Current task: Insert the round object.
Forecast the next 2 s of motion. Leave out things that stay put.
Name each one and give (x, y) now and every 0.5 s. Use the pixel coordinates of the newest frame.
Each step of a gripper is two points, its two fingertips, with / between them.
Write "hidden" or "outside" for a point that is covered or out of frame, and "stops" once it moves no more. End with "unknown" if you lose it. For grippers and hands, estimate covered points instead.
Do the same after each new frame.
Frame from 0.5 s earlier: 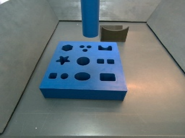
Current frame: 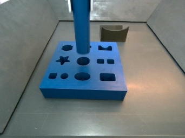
blue round peg: (82, 25) (85, 36) (85, 41) (86, 46) (86, 48)
robot gripper: (71, 12)/(91, 11) (75, 28)/(94, 28) (76, 34)/(94, 35) (77, 40)/(95, 41) (78, 44)/(95, 45)

